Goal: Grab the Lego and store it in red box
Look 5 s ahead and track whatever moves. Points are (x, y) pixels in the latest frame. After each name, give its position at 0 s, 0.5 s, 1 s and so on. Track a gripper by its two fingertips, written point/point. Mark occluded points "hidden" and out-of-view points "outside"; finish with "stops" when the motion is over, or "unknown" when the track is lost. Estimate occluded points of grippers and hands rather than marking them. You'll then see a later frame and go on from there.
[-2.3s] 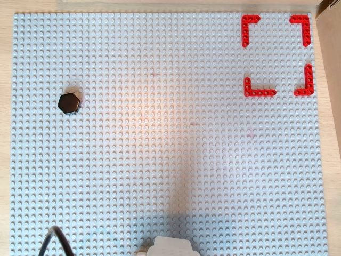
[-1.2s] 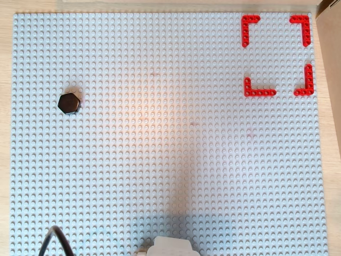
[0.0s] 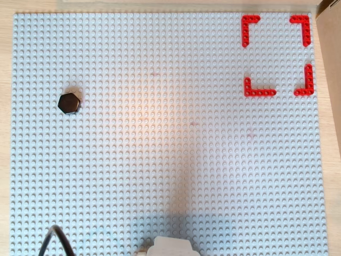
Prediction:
white robot gripper: outside outside outside outside (84, 140)/(116, 111) (78, 117)/(111, 92) (69, 90)/(106, 68) (64, 92)/(97, 72) (59, 95)/(90, 77) (58, 101)/(88, 84) (56, 106)/(86, 90)

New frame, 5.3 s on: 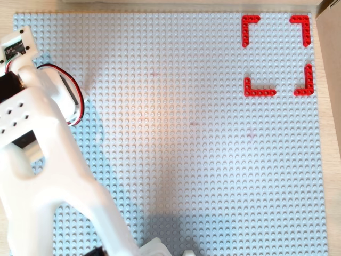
black hexagonal Lego piece: hidden hidden hidden (63, 106) hidden hidden hidden hidden hidden (283, 57) (281, 65)
white robot gripper: (55, 109)/(85, 94) (56, 111)/(86, 97) (55, 111)/(83, 98) (53, 110)/(76, 98) (37, 96)/(61, 84) (42, 82)/(67, 71) (131, 67)/(160, 62) (178, 61)/(205, 61) (225, 56)/(250, 61) (272, 50)/(295, 60) (272, 53)/(298, 64)

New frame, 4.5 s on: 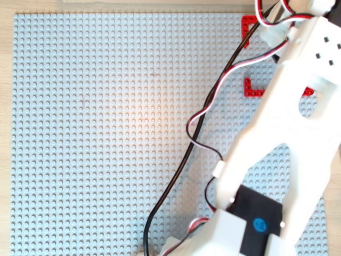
black hexagonal Lego piece: (283, 57) (281, 65) (278, 73) (277, 77) stops
white robot gripper: (272, 50)/(295, 60) (272, 53)/(298, 64) (271, 55)/(302, 68) (263, 64)/(296, 75) (244, 83)/(278, 88) (216, 135)/(246, 135) (181, 214)/(205, 214) outside outside outside outside

